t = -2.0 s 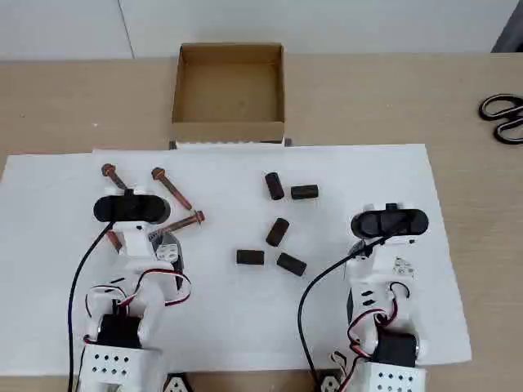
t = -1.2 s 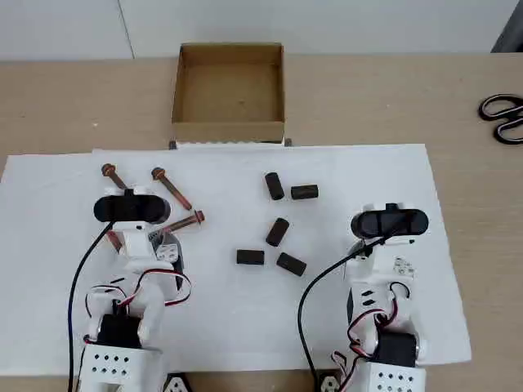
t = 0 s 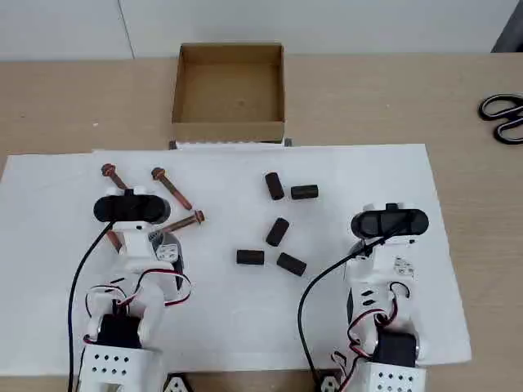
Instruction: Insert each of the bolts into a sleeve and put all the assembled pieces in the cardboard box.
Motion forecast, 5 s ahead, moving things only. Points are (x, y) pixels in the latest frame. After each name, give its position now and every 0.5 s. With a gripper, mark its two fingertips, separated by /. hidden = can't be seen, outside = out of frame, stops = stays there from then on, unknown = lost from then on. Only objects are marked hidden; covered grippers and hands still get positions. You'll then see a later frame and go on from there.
black cylindrical sleeve: (275, 185) (275, 185) (275, 185) (275, 185) (275, 185) (275, 185) (275, 185) (275, 185) (275, 186) (275, 186) (298, 190)
left gripper: (159, 231)/(167, 232) (135, 226)/(143, 226) (134, 217)/(143, 217) (134, 207)/(142, 208) (131, 204)/(142, 206) (121, 229)/(140, 233) (115, 230)/(135, 229) (115, 230)/(135, 229) (116, 231)/(135, 230) (116, 231)/(135, 230) (125, 224)/(142, 222)
right gripper: (358, 244)/(366, 243) (365, 234)/(374, 233) (357, 216)/(367, 214) (349, 197)/(360, 195) (332, 184)/(345, 182) (275, 191)/(299, 189) (263, 180)/(294, 175) (258, 176)/(292, 170) (262, 182)/(288, 176) (266, 187)/(285, 182) (290, 191)/(306, 188)

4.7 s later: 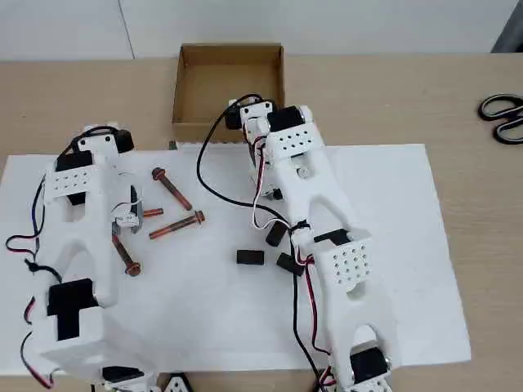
rusty flange bolt: (171, 188) (171, 188) (171, 188) (171, 188) (171, 188) (173, 187) (172, 187) (172, 188) (186, 189) (203, 189) (221, 190)
black cylindrical sleeve: (275, 186) (312, 193) (350, 199) (383, 216) (408, 246) (408, 248) (408, 248) (409, 248) (396, 236) (380, 221) (364, 207)
left gripper: (116, 231)/(135, 230) (130, 219)/(147, 216) (144, 207)/(160, 203) (152, 196)/(167, 188) (151, 186)/(167, 174) (154, 190)/(167, 180) (159, 189)/(169, 181) (163, 188)/(172, 181) (178, 185)/(188, 181) (197, 182)/(207, 180) (216, 179)/(226, 180)
right gripper: (267, 189)/(284, 185) (305, 192)/(321, 191) (343, 195)/(359, 197) (377, 209)/(393, 215) (404, 238)/(418, 247) (403, 240)/(418, 249) (403, 240)/(418, 249) (403, 240)/(418, 249) (388, 233)/(405, 239) (370, 224)/(390, 227) (352, 215)/(375, 215)

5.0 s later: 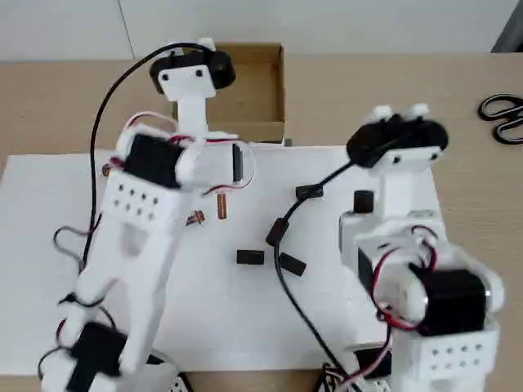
rusty flange bolt: (221, 190) (208, 199) (196, 208) (200, 216) (214, 224) (221, 233) (225, 244) (230, 250) hidden (253, 242) hidden
black cylindrical sleeve: (364, 207) hidden hidden hidden hidden hidden hidden (233, 252) hidden hidden hidden
left gripper: (216, 179)/(226, 180) (200, 190)/(213, 187) (184, 201)/(200, 195) (185, 208)/(203, 202) (199, 214)/(217, 209) (205, 223)/(224, 219) (210, 234)/(230, 231) (212, 235)/(235, 240) (202, 212)/(241, 216) (165, 194)/(173, 195) (145, 217)/(154, 219)
right gripper: (352, 215)/(375, 215) (308, 235)/(328, 230) (263, 255)/(281, 245) (244, 266)/(261, 253) (241, 270)/(258, 258) (237, 274)/(254, 261) (232, 269)/(249, 256) (230, 266)/(248, 254) (230, 266)/(248, 254) (249, 257)/(266, 245) (283, 213)/(302, 204)

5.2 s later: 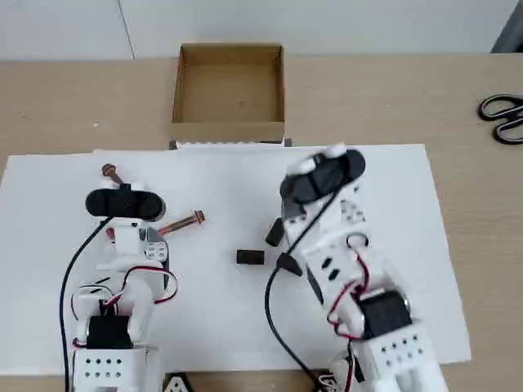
black cylindrical sleeve: hidden (273, 106) hidden hidden hidden (261, 106) stops
left gripper: (142, 226)/(151, 228) (143, 239)/(152, 240) stops
right gripper: (291, 195)/(311, 188) (265, 114)/(282, 108) (258, 109)/(274, 105) (252, 105)/(270, 101) (256, 104)/(280, 101) (261, 105)/(287, 105) (268, 166)/(295, 169) (266, 206)/(291, 207) (259, 220)/(286, 219) (261, 226)/(284, 225) (267, 223)/(284, 223)

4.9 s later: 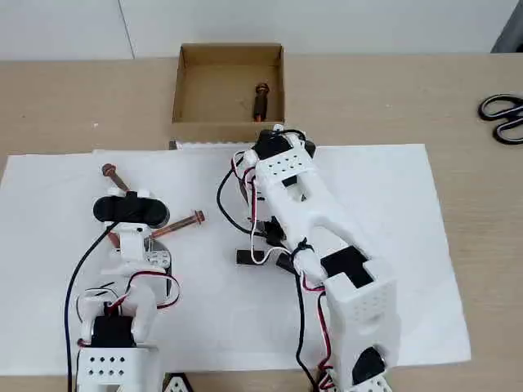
rusty flange bolt: (120, 185) (120, 185) (120, 185) (120, 185) (120, 185) (120, 185) (119, 186) (119, 186) (121, 173) (124, 157) (150, 151)
black cylindrical sleeve: (274, 232) (280, 196) hidden hidden hidden hidden hidden hidden hidden (381, 231) (367, 231)
left gripper: (143, 239)/(152, 240) (137, 227)/(147, 227) (126, 212)/(138, 209) (112, 194)/(126, 188) (98, 177)/(115, 167) (98, 176)/(114, 166) (102, 180)/(115, 171) (106, 184)/(117, 176) (110, 170)/(120, 164) (114, 152)/(124, 146) (142, 138)/(156, 135)
right gripper: (266, 230)/(283, 230) (271, 193)/(290, 195) (296, 189)/(315, 194) (333, 208)/(351, 214) (369, 227)/(388, 235) (377, 233)/(395, 242) (376, 236)/(395, 245) (376, 239)/(395, 248) (373, 237)/(393, 245) (369, 232)/(390, 241) (354, 233)/(377, 236)

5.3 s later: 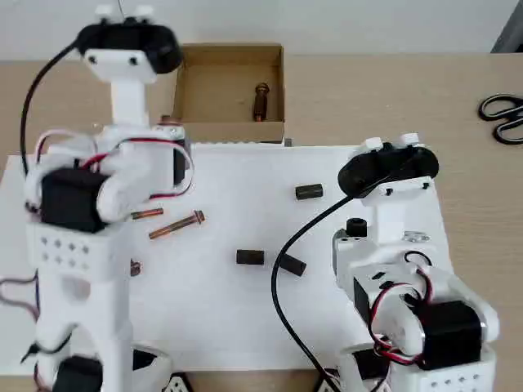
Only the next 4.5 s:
rusty flange bolt: (169, 149) (173, 181) (178, 200) (191, 204) (194, 205) (199, 206) (201, 208) (196, 220) hidden hidden
black cylindrical sleeve: (356, 231) (320, 232) (253, 236) (244, 242) hidden hidden hidden hidden hidden hidden
left gripper: (162, 131)/(179, 130) (160, 164)/(179, 161) (162, 186)/(178, 180) (174, 190)/(192, 183) (178, 191)/(195, 184) (183, 193)/(200, 186) (184, 194)/(202, 188) (183, 212)/(201, 207) (195, 229)/(216, 227) (195, 226)/(225, 228)
right gripper: (344, 234)/(368, 233) (308, 236)/(331, 232) (244, 242)/(263, 230) (225, 249)/(243, 235) (213, 253)/(230, 239) (211, 253)/(229, 239) (211, 254)/(229, 241) (207, 260)/(225, 246) stops

